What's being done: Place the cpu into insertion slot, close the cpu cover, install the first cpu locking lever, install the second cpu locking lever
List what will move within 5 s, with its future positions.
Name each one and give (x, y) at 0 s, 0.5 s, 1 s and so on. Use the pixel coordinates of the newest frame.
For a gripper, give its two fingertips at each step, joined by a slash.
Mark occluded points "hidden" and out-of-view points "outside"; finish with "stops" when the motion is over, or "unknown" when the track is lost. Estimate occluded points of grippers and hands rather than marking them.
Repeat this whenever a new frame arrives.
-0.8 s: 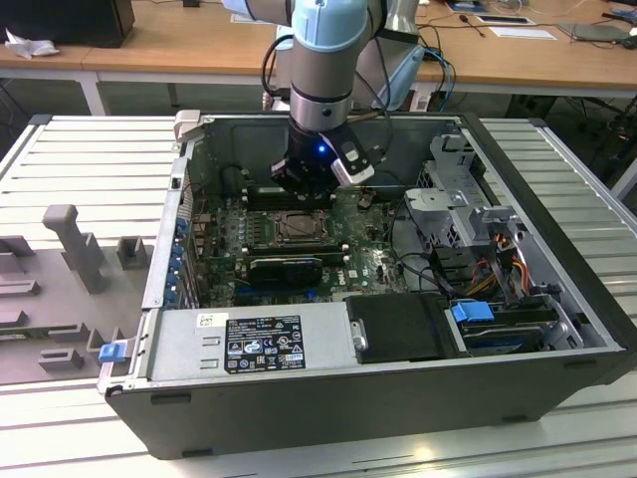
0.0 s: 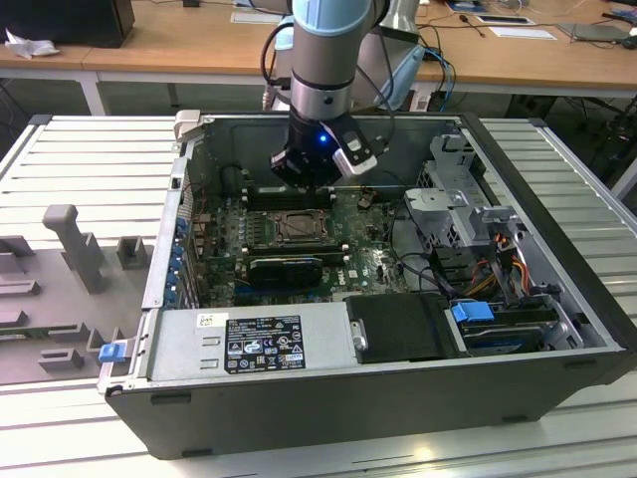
gripper: (309, 203)/(308, 203) (309, 205)/(308, 205) (309, 206)/(309, 206) (310, 210)/(310, 210) (311, 205)/(310, 205) (311, 199)/(311, 199) (312, 206)/(312, 206) (314, 213)/(313, 213) (314, 218)/(314, 218) (314, 225)/(314, 225) (313, 231)/(313, 231)

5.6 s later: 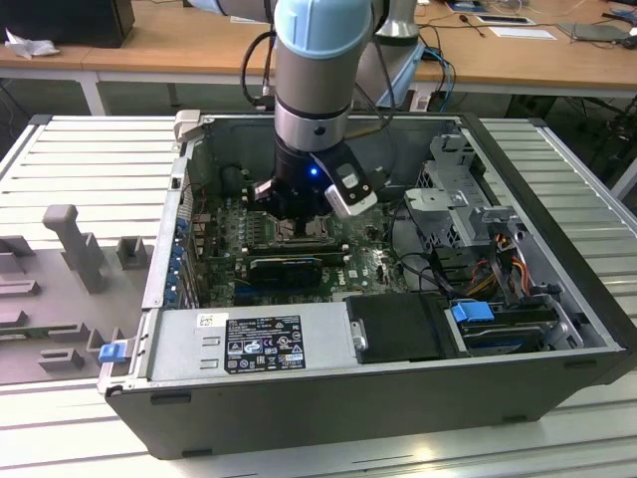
gripper: (303, 233)/(302, 234) (292, 238)/(292, 238) (288, 241)/(288, 241) (282, 242)/(281, 242) (278, 241)/(277, 241) (277, 244)/(276, 244) (276, 245)/(275, 245) (275, 245)/(274, 245) (274, 244)/(273, 245) (272, 244)/(271, 244) (271, 238)/(271, 238)

